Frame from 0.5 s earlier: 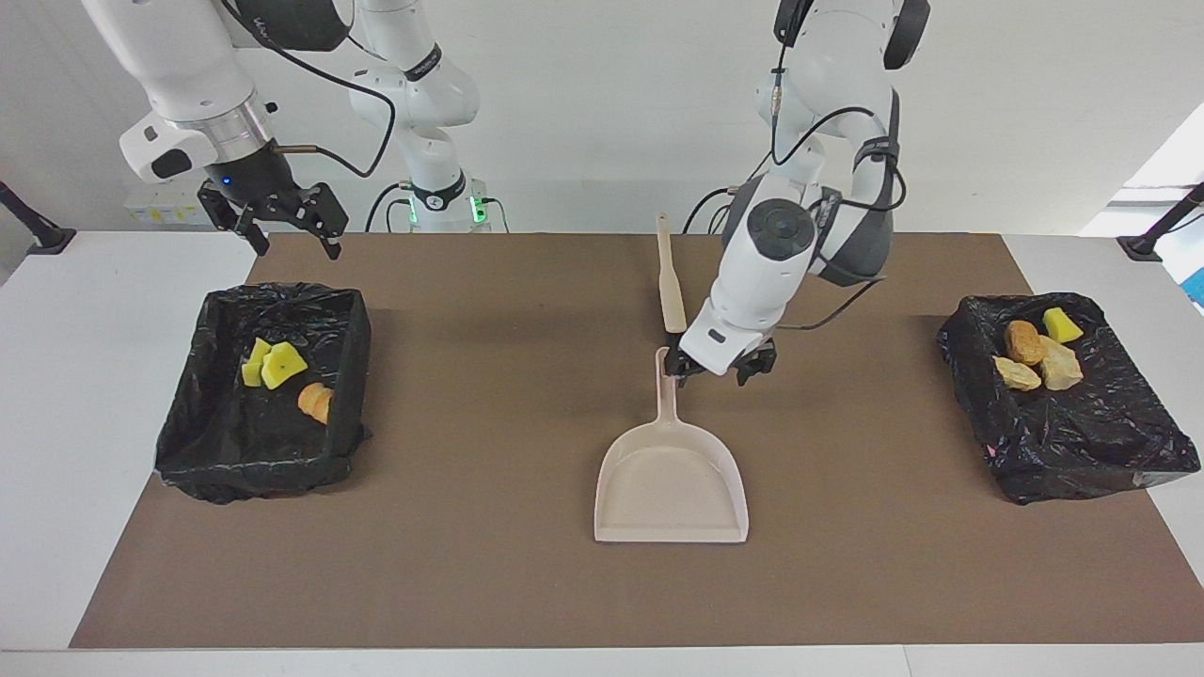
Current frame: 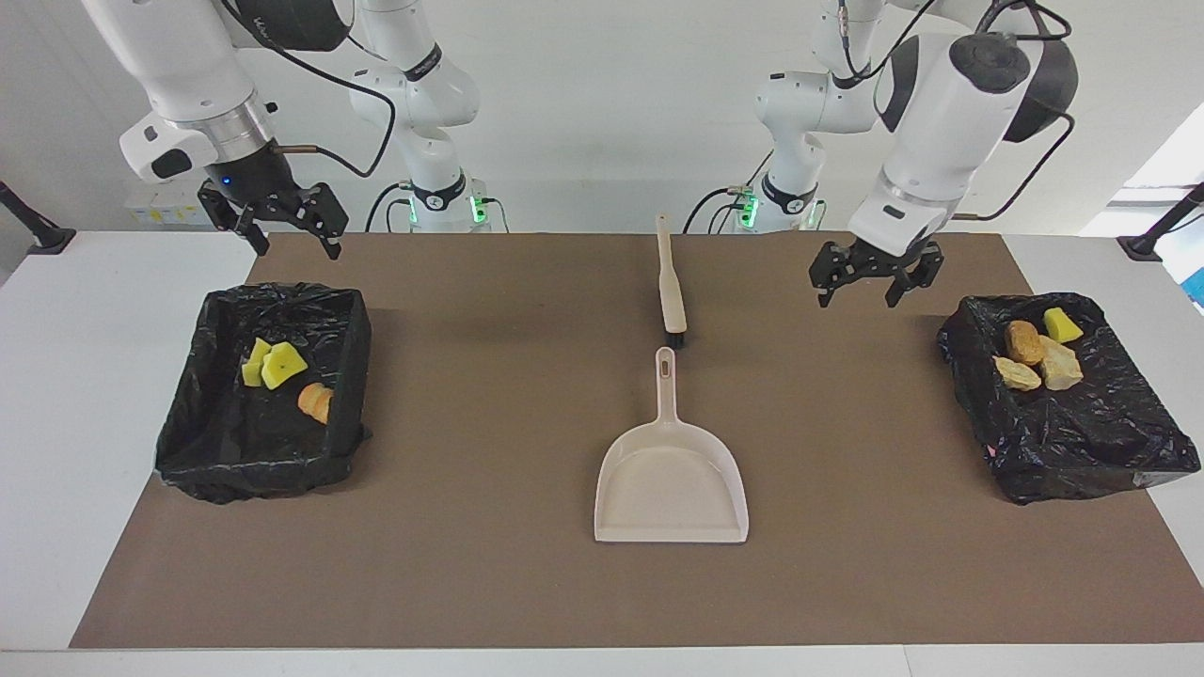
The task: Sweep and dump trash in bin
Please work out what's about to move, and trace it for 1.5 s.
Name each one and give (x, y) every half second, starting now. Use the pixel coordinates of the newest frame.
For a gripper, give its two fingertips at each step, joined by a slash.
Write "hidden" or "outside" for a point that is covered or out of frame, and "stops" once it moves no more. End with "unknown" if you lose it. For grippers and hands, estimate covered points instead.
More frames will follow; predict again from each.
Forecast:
robot's left gripper: (820, 308)/(882, 307) (912, 223)/(980, 224) (939, 194)/(1006, 194) (939, 186)/(1006, 186)

